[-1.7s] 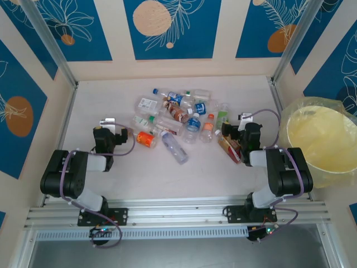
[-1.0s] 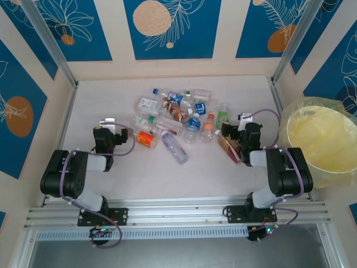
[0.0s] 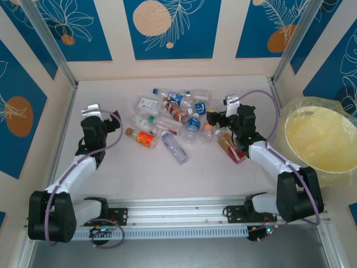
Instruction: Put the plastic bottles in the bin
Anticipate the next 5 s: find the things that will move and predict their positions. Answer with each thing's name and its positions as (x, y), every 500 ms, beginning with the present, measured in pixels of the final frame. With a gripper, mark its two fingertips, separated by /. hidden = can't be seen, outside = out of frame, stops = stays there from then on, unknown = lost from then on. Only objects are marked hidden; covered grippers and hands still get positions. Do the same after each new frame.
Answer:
orange-labelled bottle: (142, 138) (142, 138) (142, 138) (142, 138) (140, 141) (155, 128) (169, 120) (177, 120) (183, 121) (212, 115) (267, 104)
robot's left gripper: (88, 118)/(108, 111) (105, 144)/(119, 130) (119, 140)/(128, 126) (125, 137)/(130, 127) (123, 136)/(127, 130) (129, 113)/(134, 110) (167, 97)/(171, 96) (177, 98)/(180, 97) (174, 100)/(184, 99) (137, 99)/(155, 95) (127, 110)/(145, 103)
robot's right gripper: (216, 108)/(236, 106) (205, 114)/(224, 114) (207, 111)/(227, 113) (211, 112)/(231, 114) (212, 115)/(233, 116) (200, 120)/(218, 119) (181, 122)/(195, 119) (173, 116)/(184, 115) (177, 119)/(185, 118) (206, 115)/(217, 113) (270, 101)/(286, 104)

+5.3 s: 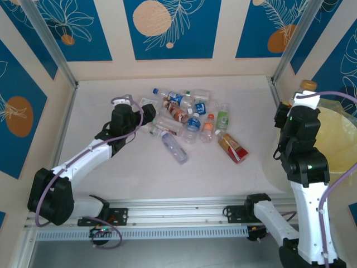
orange-labelled bottle: (301, 106) (318, 128) (304, 140) (297, 142) hidden hidden hidden hidden hidden hidden hidden
red and gold labelled bottle: (231, 147) (231, 147) (231, 147) (231, 147) (231, 147) (231, 147) (231, 147) (231, 147) (231, 146) (231, 144) (242, 139)
bin with yellow liner: (316, 143) (316, 143) (315, 143) (312, 143) (309, 144) (306, 145) stops
robot's left gripper: (130, 112)/(147, 105) (130, 111)/(147, 104) (132, 111)/(147, 103) (127, 112)/(143, 102) (125, 113)/(140, 103) (125, 116)/(139, 105) (126, 124)/(140, 112) (125, 125)/(138, 113) (123, 127)/(136, 114) stops
robot's right gripper: (299, 106)/(316, 113) (327, 130)/(339, 140) (309, 146)/(318, 156) (290, 138)/(299, 147) (290, 134)/(306, 152) (291, 113)/(312, 132) (216, 118)/(238, 116) (231, 140)/(251, 138) (227, 148)/(245, 143) (230, 147)/(241, 145) (230, 135)/(241, 133)

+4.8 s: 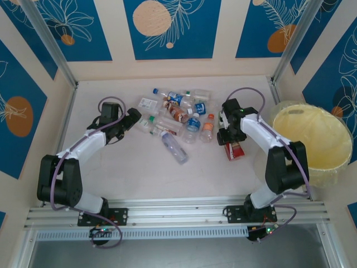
red and gold labelled bottle: (231, 143) (257, 133) (283, 122) (308, 112) hidden hidden hidden hidden hidden (289, 162) (289, 162)
robot's left gripper: (122, 127)/(135, 115) (122, 127)/(135, 115) (126, 124)/(138, 112) (127, 123)/(139, 111) (129, 122)/(142, 110) (129, 125)/(142, 114) (128, 126)/(141, 115) (124, 128)/(139, 117) (123, 130)/(138, 117) (124, 130)/(139, 118) (121, 133)/(136, 121)
robot's right gripper: (230, 141)/(241, 139) (231, 125)/(244, 124) (261, 105)/(276, 106) (314, 106)/(329, 116) (325, 144)/(335, 156) (320, 149)/(329, 161) (318, 141)/(332, 161) (291, 107)/(313, 125) (219, 107)/(241, 107) (174, 136)/(192, 132) (169, 144)/(184, 139)

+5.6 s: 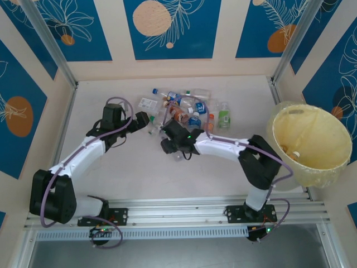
bluish clear bottle with white cap: (171, 143) (185, 124) (217, 101) (284, 85) hidden hidden hidden hidden hidden hidden hidden
robot's left gripper: (127, 124)/(143, 116) (141, 115)/(156, 114) (166, 117)/(179, 123) (162, 115)/(177, 121) (154, 114)/(171, 118) (151, 112)/(169, 116) (152, 113)/(169, 116) (145, 113)/(163, 112) (130, 120)/(145, 110) (122, 128)/(135, 115) (126, 119)/(136, 108)
robot's right gripper: (171, 140)/(179, 136) (182, 125)/(190, 123) (215, 96)/(225, 95) (286, 85)/(298, 88) (324, 120)/(333, 128) (305, 139)/(315, 151) (303, 135)/(320, 156) (296, 128)/(315, 148) (293, 119)/(314, 137) (270, 111)/(292, 120) (234, 119)/(252, 115)

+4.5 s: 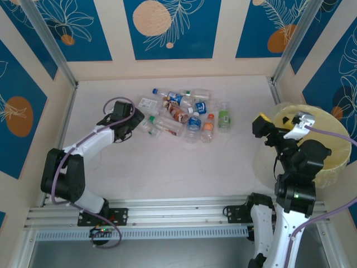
clear bottle with white-green label: (144, 126) (144, 126) (147, 125) (160, 120) (173, 114) (184, 113) (188, 113) (193, 113) (216, 109) (242, 110) (262, 119)
robot's left gripper: (122, 129)/(135, 115) (126, 120)/(137, 108) (127, 122)/(135, 113) (129, 122)/(134, 116) (156, 98)/(162, 95) (181, 94)/(186, 95) (184, 94)/(189, 94) (183, 95)/(195, 95) (159, 93)/(175, 91) (152, 105)/(168, 100) (159, 102)/(174, 100)
robot's right gripper: (271, 111)/(293, 120) (235, 118)/(253, 115) (222, 123)/(240, 117) (211, 122)/(230, 115) (201, 116)/(219, 114) (183, 112)/(198, 112) (182, 109)/(196, 108) (188, 108)/(198, 107) (208, 109)/(219, 109) (251, 96)/(263, 97) (301, 100)/(316, 107)

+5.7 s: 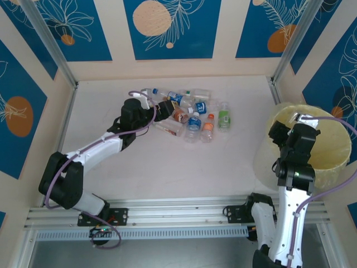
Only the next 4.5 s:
clear bottle with white-green label: (292, 131) hidden hidden hidden hidden hidden hidden hidden hidden (284, 149)
clear bottle with green cap: (167, 125) (167, 125) (167, 125) (167, 125) (167, 125) (167, 125) (167, 126) (163, 133) (163, 135) (158, 127)
robot's left gripper: (155, 104)/(170, 101) (155, 105)/(169, 101) (154, 108)/(168, 102) (146, 112)/(159, 103) (140, 128)/(152, 115) (143, 123)/(150, 112) (145, 125)/(150, 116) (145, 125)/(150, 116) (144, 124)/(148, 119) (139, 111)/(144, 107)
robot's right gripper: (290, 127)/(309, 138) (282, 123)/(304, 135) (278, 119)/(302, 131) (247, 107)/(268, 113) (216, 112)/(239, 109) (215, 116)/(237, 112) (218, 118)/(240, 114) (217, 118)/(240, 114) (216, 119)/(239, 114) (211, 118)/(233, 114)

